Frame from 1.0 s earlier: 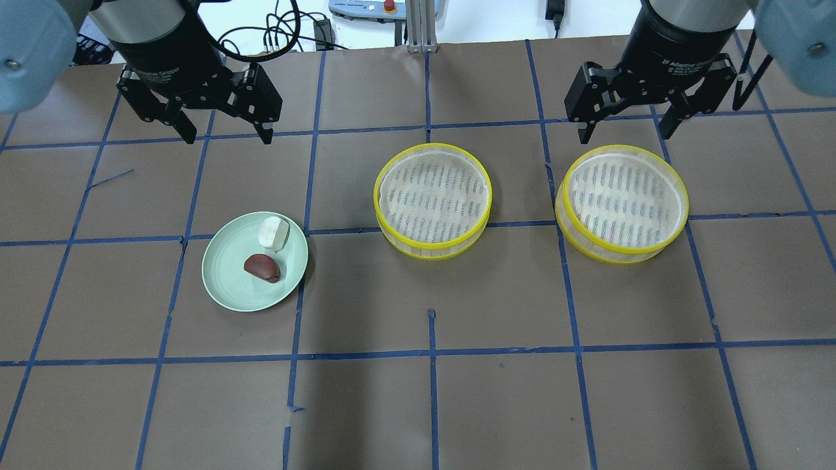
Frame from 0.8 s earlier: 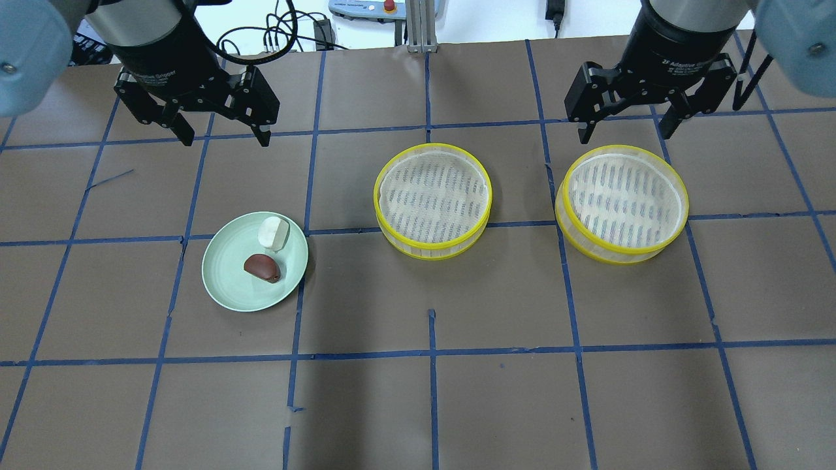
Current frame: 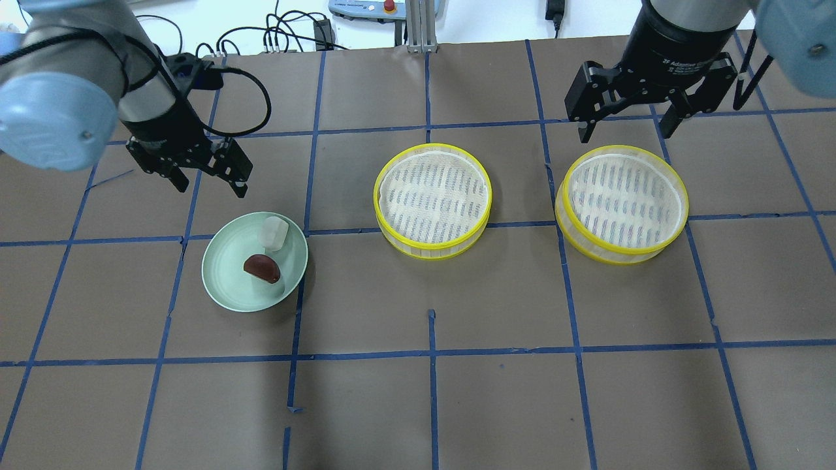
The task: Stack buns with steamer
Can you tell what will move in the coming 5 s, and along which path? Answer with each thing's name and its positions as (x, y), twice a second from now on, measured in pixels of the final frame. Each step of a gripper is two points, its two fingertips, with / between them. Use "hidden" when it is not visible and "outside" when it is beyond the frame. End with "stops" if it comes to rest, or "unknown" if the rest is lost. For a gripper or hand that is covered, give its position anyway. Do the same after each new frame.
white bun: (273, 232) (273, 233) (271, 235) (296, 221) (338, 204) (423, 175) (443, 168) (446, 165) (449, 162) hidden hidden
yellow-rimmed steamer basket: (622, 204) (622, 204) (622, 204) (622, 204) (622, 204) (622, 204) (620, 201) (603, 177) (585, 153) (527, 148) (450, 157)
robot's left gripper: (187, 187)/(242, 191) (236, 216)/(279, 221) (258, 232)/(290, 235) (275, 227)/(279, 227) (335, 205)/(341, 201) (412, 187)/(425, 169) (406, 195)/(433, 155) (345, 208)/(387, 185) (265, 240)/(313, 241) (243, 272)/(289, 274) (259, 269)/(271, 269)
robot's right gripper: (585, 137)/(659, 133) (617, 131)/(686, 127) (670, 137)/(730, 134) (678, 164)/(731, 162) (667, 188)/(717, 187) (658, 203)/(701, 202) (673, 203)/(685, 203) (690, 178)/(695, 178) (646, 143)/(651, 144) (545, 155)/(550, 157) (499, 177)/(503, 179)

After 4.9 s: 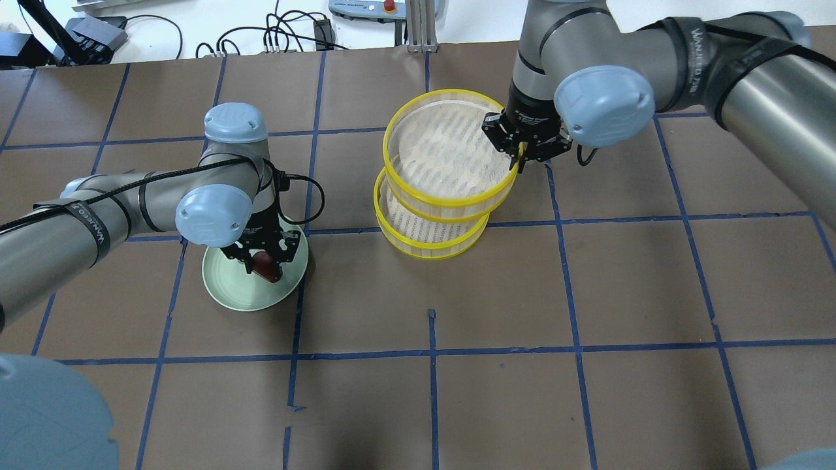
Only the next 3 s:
brown bun: (265, 268) (296, 226) (326, 184) (374, 145) (407, 165) (412, 205) (422, 197)
yellow-rimmed steamer basket: (451, 155) (444, 164) (437, 172) (432, 180) stops
robot's left gripper: (255, 270)/(276, 271) (276, 239)/(282, 238) (337, 171)/(341, 166) (385, 146)/(389, 139) (393, 165)/(410, 128) (376, 159)/(401, 109) (293, 165)/(341, 137)
robot's right gripper: (502, 174)/(507, 176) (494, 186)/(499, 187) (492, 189)/(497, 190) (491, 191)/(496, 192) (492, 170)/(534, 176) (563, 128)/(625, 133) (582, 131)/(659, 131)

